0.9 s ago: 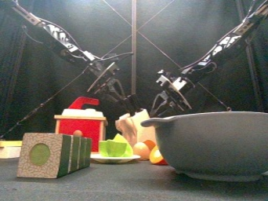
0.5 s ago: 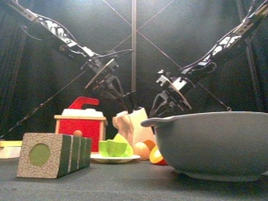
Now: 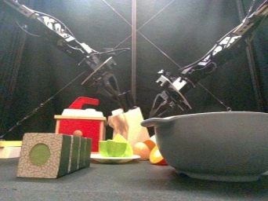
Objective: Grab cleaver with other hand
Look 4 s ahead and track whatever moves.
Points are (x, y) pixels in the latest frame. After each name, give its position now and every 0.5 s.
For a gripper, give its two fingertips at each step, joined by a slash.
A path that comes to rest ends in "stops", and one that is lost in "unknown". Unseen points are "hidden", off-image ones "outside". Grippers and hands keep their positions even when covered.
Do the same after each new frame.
white-bladed cleaver with black handle: (122, 120) (119, 115) (113, 101) (105, 89) (97, 78) (95, 60) (97, 38) (103, 19) (97, 36)
left gripper: (121, 102)/(117, 103) (118, 97)/(113, 99) (111, 84)/(107, 84) (101, 71)/(98, 71) (91, 57)/(87, 58) (88, 37)/(85, 39) (90, 12)/(87, 16) (89, 2)/(86, 6) (81, 21)/(79, 25)
right gripper: (149, 118)/(152, 119) (149, 118)/(152, 119) (149, 118)/(152, 119) (148, 111)/(151, 113) (146, 100)/(149, 103) (144, 90)/(147, 94) (142, 82)/(144, 86) (143, 78)/(145, 81) (146, 53)/(145, 61)

